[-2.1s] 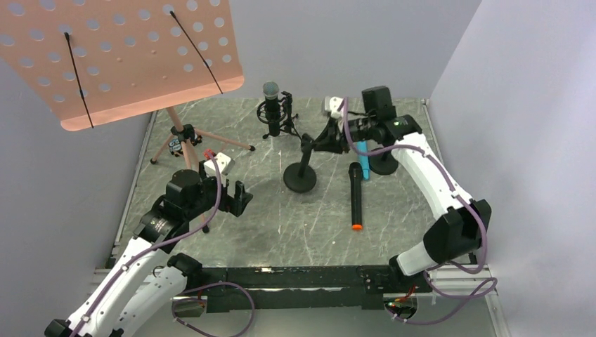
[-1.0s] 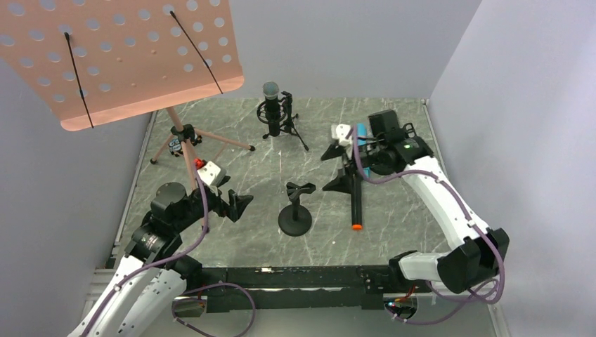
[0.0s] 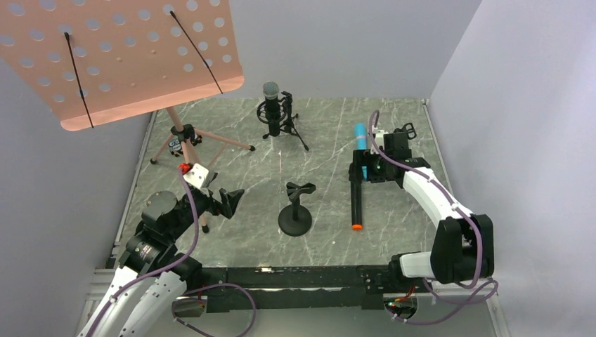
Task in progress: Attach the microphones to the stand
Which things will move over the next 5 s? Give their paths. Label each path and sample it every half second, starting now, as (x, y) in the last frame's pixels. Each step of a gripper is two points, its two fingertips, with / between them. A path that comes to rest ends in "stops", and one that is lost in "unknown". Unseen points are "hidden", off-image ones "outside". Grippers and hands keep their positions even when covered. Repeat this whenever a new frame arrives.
black microphone with orange end: (356, 195) (356, 195) (354, 195) (351, 195) (355, 157) (348, 133) (345, 134) (346, 139) stops
robot's left gripper: (217, 174)/(242, 189) (217, 174)/(242, 189) (217, 174)/(242, 189) (219, 174)/(244, 190) (249, 177)/(264, 197) (305, 153)/(316, 174) (349, 150)/(362, 169) (355, 153)/(361, 160) (349, 163)/(354, 170) (352, 162)/(357, 170) (301, 154)/(315, 179)
robot's right gripper: (350, 178)/(372, 176) (346, 187)/(365, 186) (343, 186)/(361, 185) (343, 187)/(353, 186) (345, 148)/(354, 144) (335, 128)/(339, 118) (335, 130)/(336, 120) (339, 135)/(339, 125) (337, 147)/(336, 129) (336, 140)/(335, 132) (337, 141)/(337, 131)

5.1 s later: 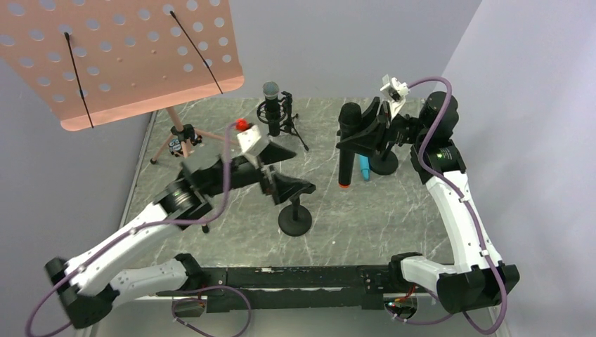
black microphone with orange end: (347, 143) (338, 163) (336, 174) (335, 175) (330, 174) (315, 178) (309, 180) (307, 179) (308, 179) stops
robot's left gripper: (295, 154)/(309, 181) (272, 191)/(282, 221) (286, 181)/(295, 211) (292, 179)/(300, 203) (295, 187)/(298, 196) (293, 187)/(297, 197) (291, 189)/(295, 198) (289, 190)/(293, 198) stops
robot's right gripper: (337, 143)/(337, 133) (328, 167)/(327, 155) (327, 179)/(325, 168) (327, 180)/(325, 169) (323, 181)/(321, 169) (306, 189)/(302, 178) (303, 188)/(299, 177) (299, 186)/(296, 175) (299, 184)/(297, 174) (292, 187)/(291, 177) (297, 186)/(296, 175)

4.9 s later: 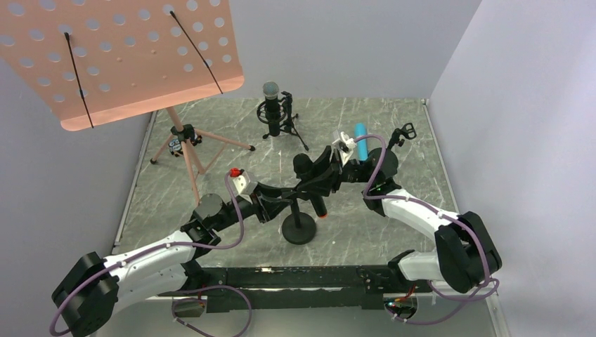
black microphone with orange end: (310, 183) (309, 186) (315, 184) (326, 176) (338, 164) (338, 171) (337, 174) (336, 175) (334, 173) stops
robot's left gripper: (287, 192)/(292, 199) (289, 193)/(293, 201) (284, 189)/(295, 209) (277, 187)/(289, 214) (288, 160)/(300, 190) (310, 144)/(323, 169) (323, 151)/(329, 162) (323, 151)/(329, 162) (306, 145)/(319, 170) (319, 151)/(331, 172) (326, 154)/(332, 164)
robot's right gripper: (298, 186)/(296, 176) (292, 189)/(290, 179) (301, 186)/(299, 176) (313, 180)/(311, 170) (321, 173)/(319, 161) (322, 182)/(320, 170) (321, 181)/(319, 169) (320, 181)/(318, 169) stops

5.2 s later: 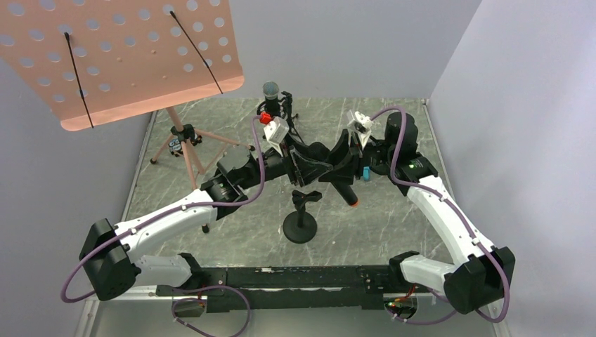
black microphone with orange end: (332, 172) (330, 161) (329, 155) (329, 160) (329, 168) (332, 180) (336, 189) (336, 189) (336, 188) (333, 187) (325, 188)
robot's left gripper: (326, 154)/(332, 165) (325, 138)/(332, 150) (323, 132)/(330, 144) (322, 129)/(329, 141) (289, 154)/(301, 181) (286, 180)/(293, 211) (293, 179)/(300, 210) (297, 184)/(302, 210) (302, 193)/(304, 204) stops
robot's right gripper: (318, 178)/(316, 166) (320, 187)/(318, 174) (322, 185)/(320, 172) (322, 185)/(321, 175) (328, 190)/(326, 181) (332, 205)/(329, 195) (335, 211)/(332, 201) (335, 210)/(331, 200) (335, 210)/(331, 200) (332, 210)/(329, 200) (324, 212)/(320, 203)

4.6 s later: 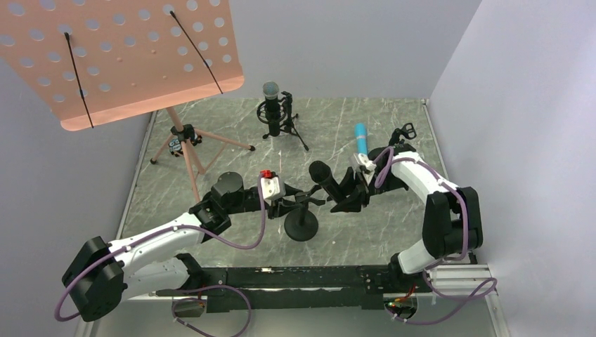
black microphone with orange end: (332, 186) (322, 189) stops
robot's left gripper: (302, 195)/(304, 204) (302, 195)/(304, 205) (302, 195)/(305, 205) (303, 195)/(306, 204) (303, 195)/(309, 217) (296, 193)/(305, 220) (286, 193)/(297, 221) (279, 197)/(291, 223) (275, 195)/(288, 221) (268, 193)/(283, 219) (266, 195)/(281, 220)
robot's right gripper: (331, 209)/(327, 200) (322, 213)/(318, 204) (315, 216)/(311, 207) (313, 216)/(308, 208) (313, 216)/(308, 207) (317, 219)/(307, 201) (326, 210)/(318, 187) (350, 201)/(349, 175) (349, 199)/(350, 170) (326, 207)/(321, 178) (319, 207)/(312, 182)

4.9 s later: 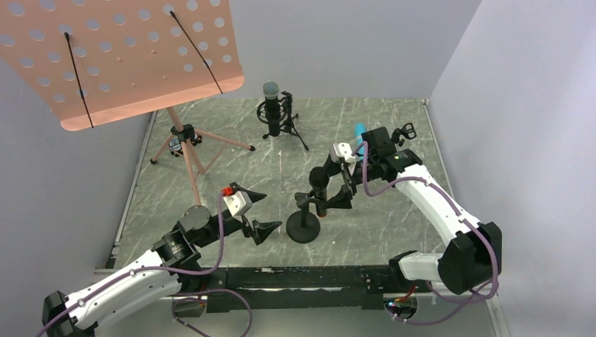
black round-base microphone stand: (304, 219) (304, 218) (305, 209) (314, 178) (323, 143) (329, 130) stops
black microphone with orange end: (319, 190) (319, 189) (318, 179) (324, 149) (333, 114) (341, 101) (347, 103) stops
robot's left gripper: (266, 195)/(281, 220) (266, 195)/(281, 220) (264, 195)/(280, 219) (260, 194)/(276, 219) (261, 193)/(278, 217) (263, 194)/(280, 218) (262, 193)/(278, 217) (260, 185)/(277, 208) (253, 185)/(270, 209) (249, 188)/(265, 213) (249, 192)/(264, 217)
robot's right gripper: (320, 206)/(313, 181) (316, 205)/(311, 186) (314, 197)/(311, 183) (319, 154)/(320, 142) (328, 114)/(332, 105) (336, 109)/(341, 99) (341, 115)/(351, 99) (359, 118)/(373, 98) (401, 141)/(419, 126) (408, 135)/(424, 128) (404, 133)/(417, 126)

